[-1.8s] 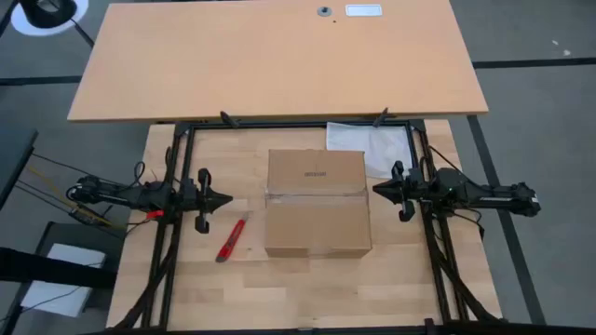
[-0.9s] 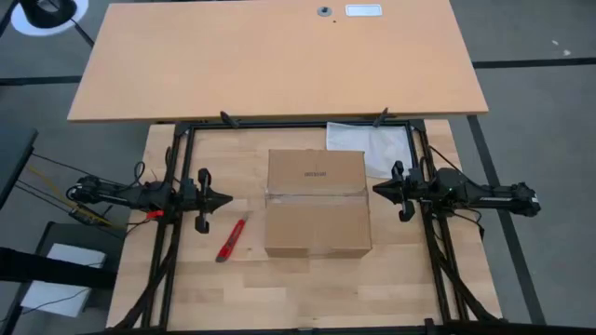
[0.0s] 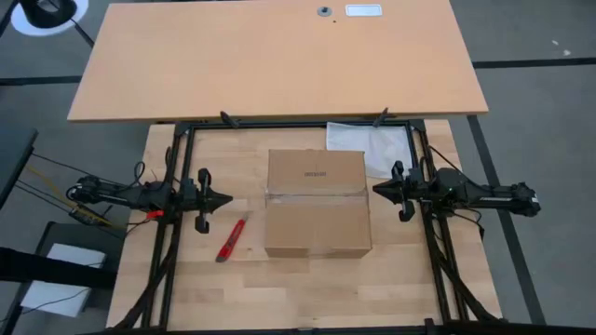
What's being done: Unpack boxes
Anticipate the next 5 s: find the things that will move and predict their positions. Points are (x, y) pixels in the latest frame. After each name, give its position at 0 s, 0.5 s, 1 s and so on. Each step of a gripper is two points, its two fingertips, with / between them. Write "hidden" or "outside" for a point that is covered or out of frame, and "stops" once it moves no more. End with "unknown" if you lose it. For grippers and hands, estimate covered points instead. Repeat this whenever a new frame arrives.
robot's left gripper: (233, 200)/(233, 201) (230, 200)/(230, 201) (210, 159)/(210, 160) (228, 177)/(229, 178) (220, 213)/(221, 214) (227, 224)/(236, 231) (230, 234)/(239, 243) (227, 235)/(236, 243) (229, 236)/(233, 241) (231, 240)/(235, 245) (231, 241)/(233, 245)

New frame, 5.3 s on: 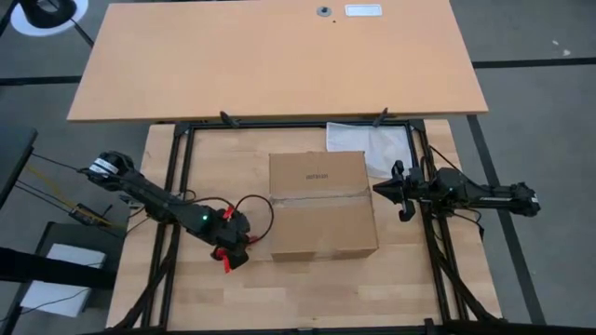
red utility knife: (237, 246) (234, 244) (233, 241) (232, 243) (224, 246) (225, 233) (242, 213) (270, 177) (287, 150) (288, 127) (279, 109)
robot's left gripper: (237, 239)/(241, 248) (234, 239)/(238, 251) (233, 236)/(236, 246) (231, 237)/(234, 245) (222, 238)/(224, 246) (225, 229)/(227, 237) (243, 210)/(245, 218) (275, 171)/(276, 179) (291, 141)/(292, 149) (291, 121)/(290, 130) (283, 111)/(282, 120)
robot's right gripper: (373, 188)/(373, 186) (373, 188)/(373, 186) (373, 188)/(373, 186) (373, 188)/(373, 186) (373, 188)/(373, 186) (373, 188)/(373, 186) (373, 184)/(373, 182) (411, 153)/(408, 152) (420, 131)/(418, 130) (369, 133)/(368, 130) (330, 124)/(328, 119)

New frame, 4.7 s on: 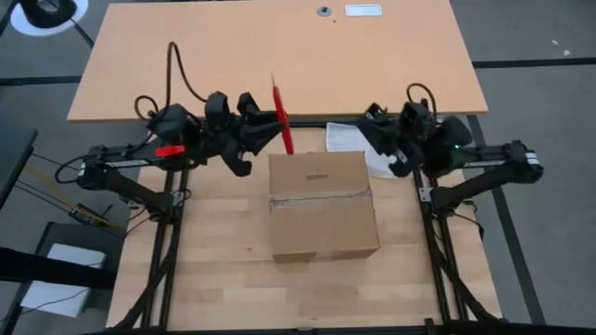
red utility knife: (282, 117) (277, 104) (268, 84) (276, 90) (286, 97) (286, 99) (293, 109) (300, 128) (292, 157) (285, 160) (286, 161)
robot's left gripper: (286, 115)/(285, 124) (279, 99)/(279, 107) (271, 82)/(272, 86) (277, 87)/(278, 91) (288, 95)/(289, 100) (288, 94)/(289, 101) (275, 108)/(279, 120) (255, 139)/(258, 152) (263, 153)/(266, 167) (281, 154)/(282, 172) (285, 150)/(287, 168)
robot's right gripper: (357, 122)/(355, 119) (310, 131)/(312, 119) (288, 133)/(300, 116) (288, 128)/(300, 114) (289, 119)/(299, 108) (299, 110)/(303, 106) (315, 103)/(318, 99) (315, 147)/(316, 144) (309, 172)/(309, 169) (301, 165)/(302, 163) (301, 169)/(302, 167)

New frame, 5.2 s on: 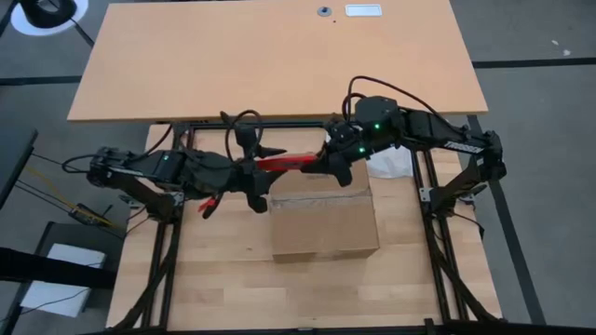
robot's left gripper: (287, 151)/(289, 168) (289, 155)/(290, 166) (289, 152)/(291, 170) (289, 155)/(291, 166) (287, 152)/(290, 163) (294, 163)/(295, 174) (294, 160)/(296, 172) (294, 160)/(297, 172) stops
robot's right gripper: (302, 170)/(302, 168) (302, 171)/(302, 170) (302, 171)/(302, 169) (302, 172)/(302, 169) (320, 160)/(318, 141) (298, 172)/(295, 149) (297, 172)/(295, 150) (298, 173)/(295, 149) (298, 174)/(295, 152) (299, 176)/(297, 152) (294, 178)/(291, 155)

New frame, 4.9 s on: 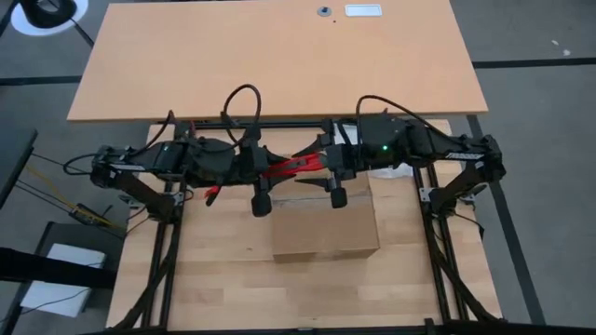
cardboard box: (323, 206) (323, 206) (323, 206) (323, 206) (323, 206) (313, 205) (288, 202) (268, 200) stops
red utility knife: (293, 166) (292, 170) (293, 168) (342, 138) (374, 129) (373, 154) (360, 182) (348, 203) (344, 203) (348, 202) (350, 197)
robot's left gripper: (295, 163)/(297, 174) (295, 166)/(297, 177) (295, 164)/(297, 178) (280, 154)/(282, 170) (300, 178)/(300, 191) (265, 186)/(265, 198) (254, 181)/(256, 192) (256, 226)/(254, 238) (262, 232)/(258, 244) (286, 235)/(284, 248) (280, 242)/(279, 254)
robot's right gripper: (294, 179)/(292, 156) (294, 175)/(292, 158) (293, 172)/(292, 160) (336, 135)/(338, 122) (380, 132)/(383, 122) (367, 162)/(368, 153) (352, 195)/(351, 186) (349, 206)/(349, 197) (345, 207)/(346, 199) (349, 204)/(351, 196) (350, 201)/(352, 192)

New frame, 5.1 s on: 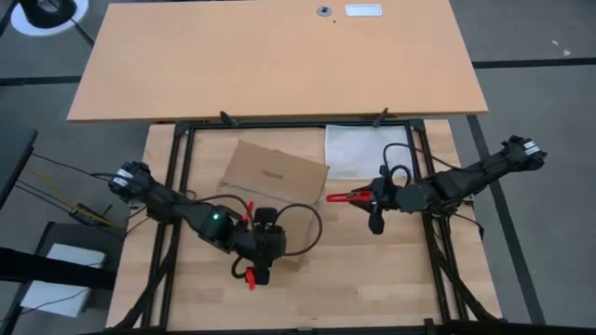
robot's left gripper: (282, 243)/(280, 256) (284, 244)/(283, 256) (294, 237)/(293, 249) (299, 235)/(299, 247) (300, 234)/(300, 246) (300, 233)/(300, 245) (301, 235)/(301, 247) (302, 237)/(302, 249) (300, 236)/(300, 249) (303, 236)/(303, 248) (305, 230)/(306, 242)
robot's right gripper: (350, 201)/(352, 192) (343, 204)/(345, 195) (342, 204)/(344, 195) (342, 208)/(343, 199) (341, 212)/(342, 203) (341, 210)/(342, 201) (341, 204)/(343, 195) (341, 204)/(342, 195) (347, 206)/(348, 197) (348, 212)/(348, 203) (346, 212)/(347, 203)

